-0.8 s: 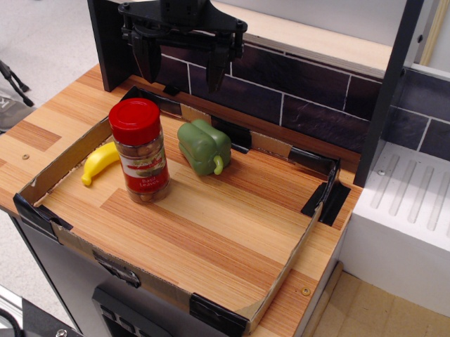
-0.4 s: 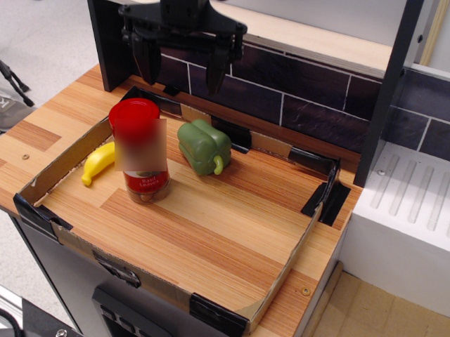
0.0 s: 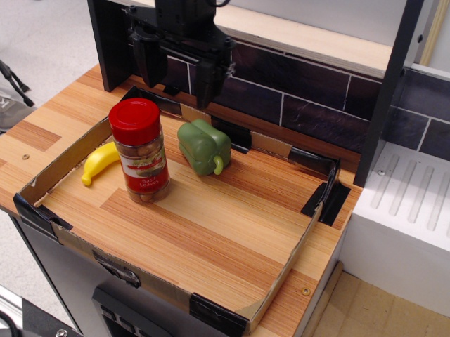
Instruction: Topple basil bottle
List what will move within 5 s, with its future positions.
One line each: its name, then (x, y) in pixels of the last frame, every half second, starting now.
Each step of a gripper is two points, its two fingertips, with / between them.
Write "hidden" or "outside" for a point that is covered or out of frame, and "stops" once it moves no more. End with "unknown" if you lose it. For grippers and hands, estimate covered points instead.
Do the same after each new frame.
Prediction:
basil bottle with red cap: (141, 152) (141, 152) (139, 154) (133, 154) (126, 154) (119, 164) (108, 179) (102, 186) (109, 193) (133, 209) (155, 223)
black robot gripper: (152, 87)/(202, 107) (152, 100)/(180, 124) (140, 110)/(161, 138) (127, 114)/(143, 145) (116, 117)/(129, 147) (108, 128)/(117, 159) (99, 142)/(108, 178) (97, 150)/(108, 192) (120, 156)/(131, 204) (160, 173)/(175, 220) (186, 193)/(208, 235)

